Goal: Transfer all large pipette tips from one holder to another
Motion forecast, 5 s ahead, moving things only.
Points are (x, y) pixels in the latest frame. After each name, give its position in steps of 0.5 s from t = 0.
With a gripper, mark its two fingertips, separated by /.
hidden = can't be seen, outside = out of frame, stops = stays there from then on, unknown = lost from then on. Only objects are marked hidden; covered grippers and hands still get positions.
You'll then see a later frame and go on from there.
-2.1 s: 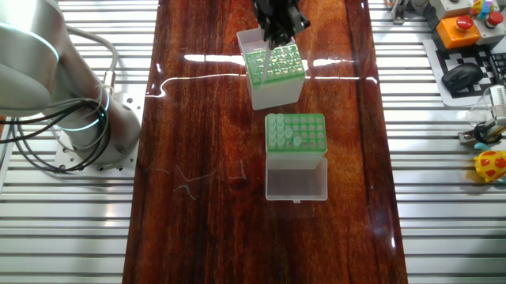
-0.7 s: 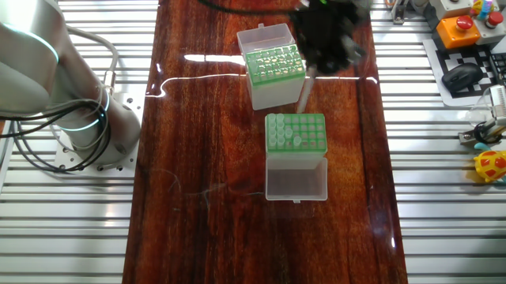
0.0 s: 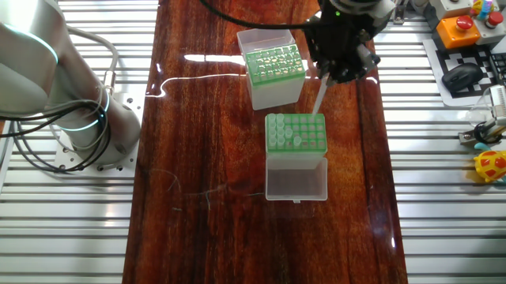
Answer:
large clear pipette tip: (320, 96) (321, 97) (311, 110) (300, 118) (298, 120) (298, 129) (296, 147) stops
gripper: (326, 76)/(330, 80) (323, 83)/(327, 88) (308, 95)/(312, 99) (302, 98)/(306, 103) (302, 100)/(307, 105) (301, 104)/(305, 108) (297, 97)/(311, 112) (296, 78)/(305, 87) stops

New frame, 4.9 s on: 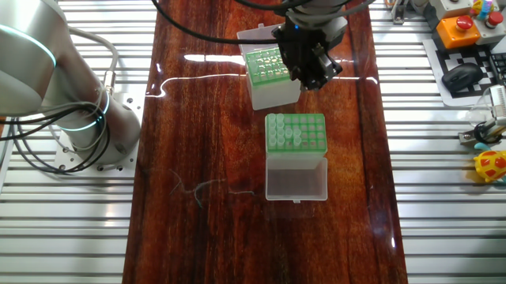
gripper: (296, 78)/(305, 88) (297, 79)/(304, 87) (316, 86)/(330, 98) (310, 80)/(328, 94) (316, 83)/(325, 91) (314, 73)/(327, 85) (299, 63)/(313, 77) (302, 67)/(310, 74) (268, 56)/(284, 68) (255, 55)/(270, 66) (252, 56)/(272, 64)

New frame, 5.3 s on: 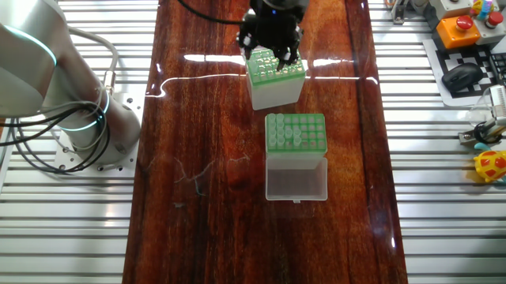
gripper: (252, 60)/(277, 69) (251, 63)/(277, 70) (243, 65)/(265, 70) (241, 69)/(257, 72) (248, 71)/(253, 72) (249, 73)/(253, 74) (252, 68)/(256, 69) stops

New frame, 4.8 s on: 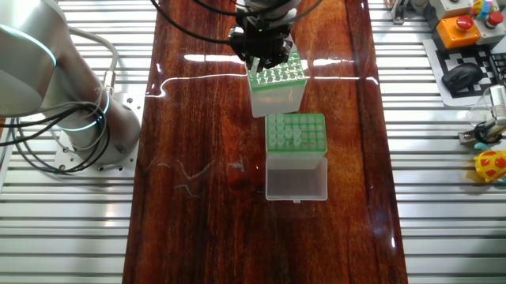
large clear pipette tip: (254, 76) (254, 76) (256, 75) (261, 73) (264, 71) stops
gripper: (253, 68)/(257, 69) (253, 68)/(257, 69) (256, 66)/(260, 68) (261, 64)/(265, 66) stops

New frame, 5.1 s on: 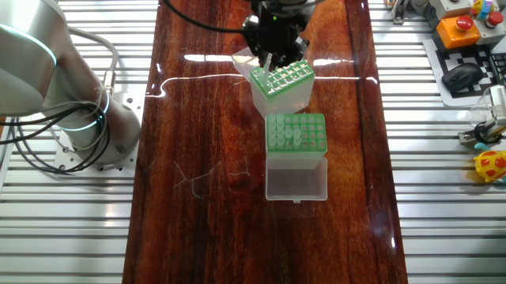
large clear pipette tip: (266, 72) (266, 72) (267, 71) (268, 71) (268, 72) (268, 68) (270, 64) (272, 59) stops
gripper: (266, 67)/(270, 69) (267, 67)/(271, 69) (267, 67)/(271, 69) (267, 67)/(271, 69) (267, 67)/(272, 69) (270, 58)/(274, 60) (271, 51)/(275, 53) stops

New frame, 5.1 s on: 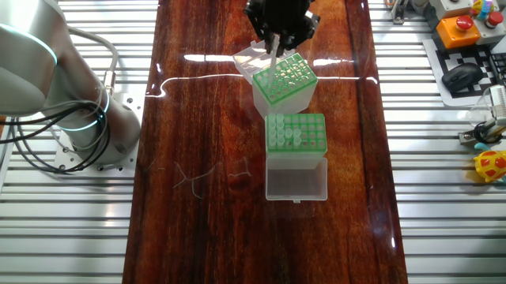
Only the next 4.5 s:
large clear pipette tip: (273, 57) (273, 55) (273, 54) (278, 64) (284, 76) (285, 77) (286, 89) (287, 100) (291, 96) (296, 93)
gripper: (272, 52)/(277, 53) (269, 39)/(274, 41) (272, 41)/(277, 43) (276, 52)/(280, 54) (283, 67)/(289, 69) (283, 67)/(288, 69) (285, 80)/(290, 82) (287, 90)/(292, 92) (289, 86)/(294, 87) (297, 81)/(302, 82)

